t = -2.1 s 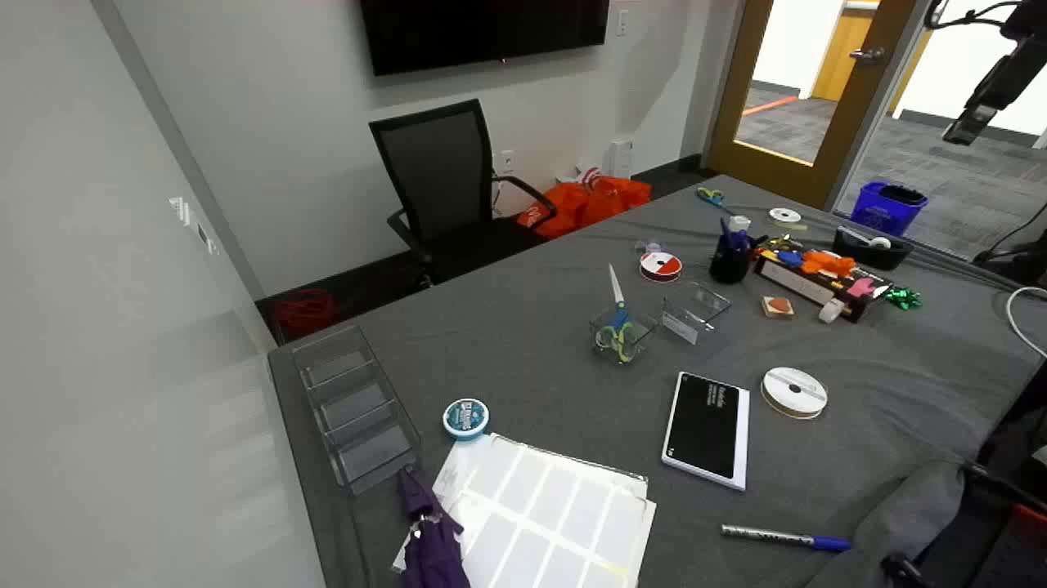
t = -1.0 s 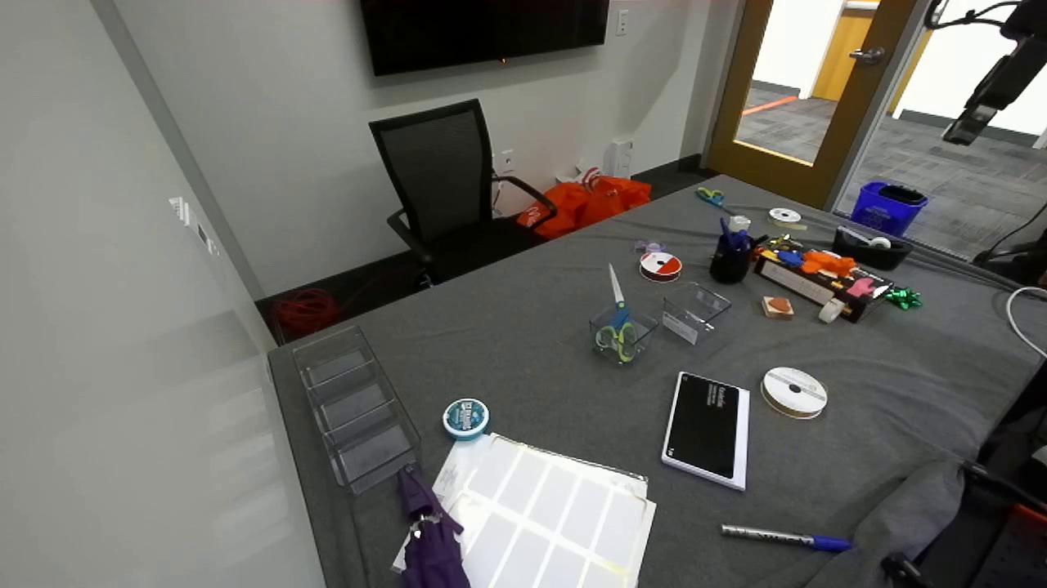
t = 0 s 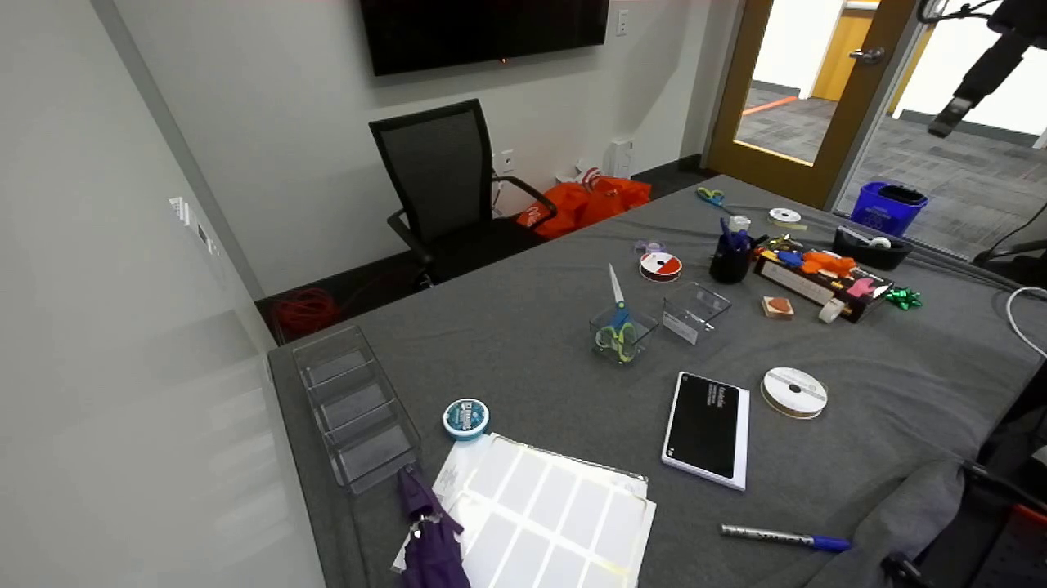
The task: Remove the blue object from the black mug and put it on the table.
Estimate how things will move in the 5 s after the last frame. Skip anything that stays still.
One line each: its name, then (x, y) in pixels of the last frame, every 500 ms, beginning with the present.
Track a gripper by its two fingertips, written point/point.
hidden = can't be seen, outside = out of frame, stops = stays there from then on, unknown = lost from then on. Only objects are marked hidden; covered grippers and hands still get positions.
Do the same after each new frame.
gripper: (937, 132)/(937, 132) (837, 128)/(804, 121) (801, 130)/(757, 119) (796, 157)/(751, 147) (796, 174)/(749, 168) (786, 163)/(739, 159) (785, 166)/(738, 162) (771, 183)/(726, 180) (763, 200)/(720, 198) (756, 210)/(715, 208) (752, 221)/(712, 220)

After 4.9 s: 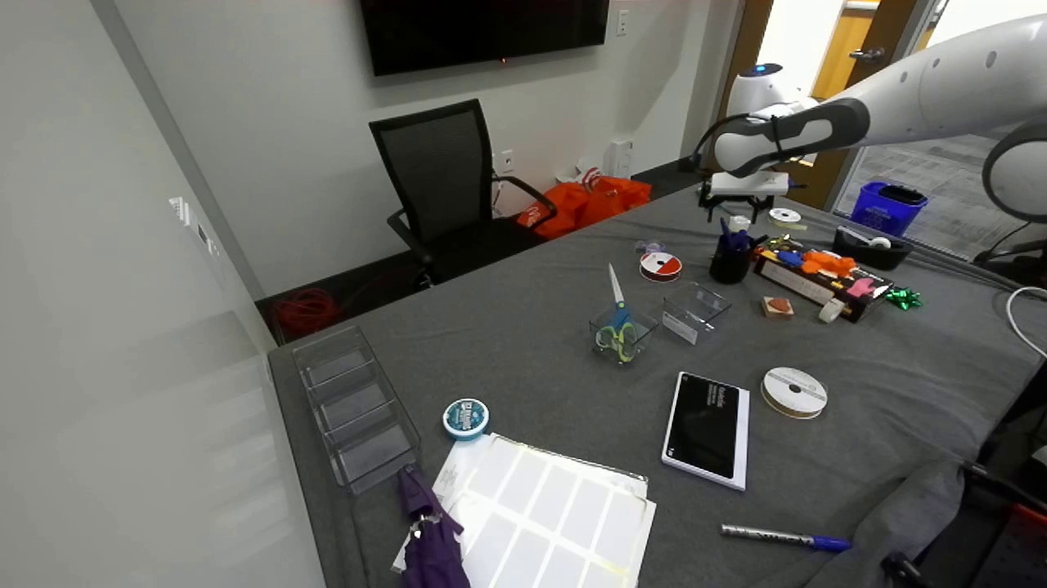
gripper: (752, 220)/(713, 219) (745, 225)/(721, 226) (736, 223)/(729, 223) (738, 218)/(731, 218) (752, 199)/(745, 200) (755, 192)/(749, 193) (759, 196)/(733, 200) (748, 210)/(708, 212) (748, 215)/(709, 218) (755, 219)/(716, 223) (748, 226)/(717, 230)

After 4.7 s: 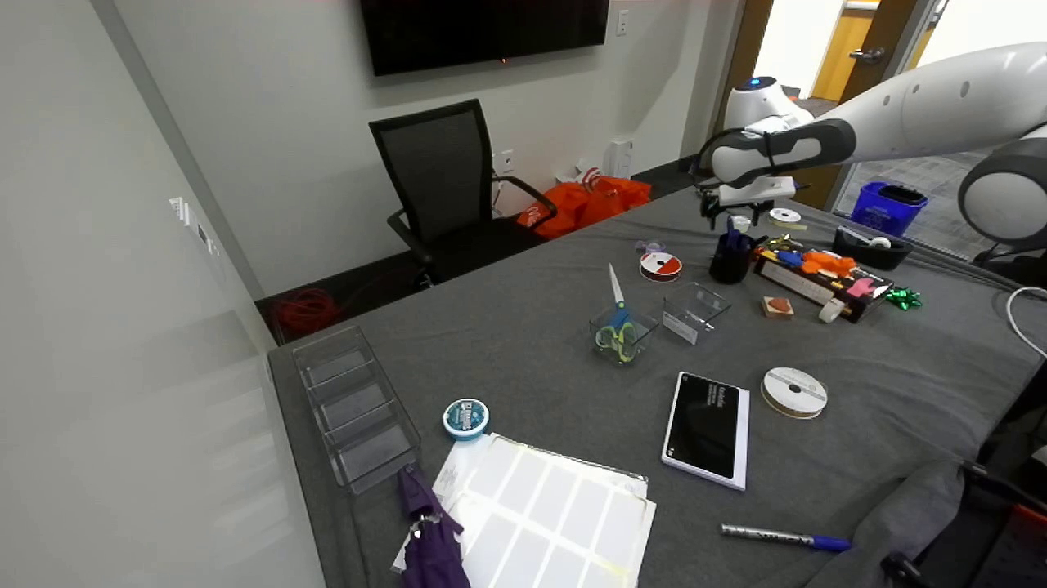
blue utility knife: (730, 247) (730, 247) (731, 239) (732, 220) (737, 188) (763, 190) (789, 220) (795, 256) (793, 294) (799, 316) (784, 333)
gripper: (753, 222)/(715, 226) (742, 228)/(721, 230) (733, 226)/(727, 227) (737, 207)/(730, 207) (737, 169)/(729, 169) (759, 177)/(752, 177) (804, 199)/(798, 201) (782, 243)/(775, 245) (784, 274)/(778, 276) (810, 279)/(795, 286) (819, 265)/(786, 279)

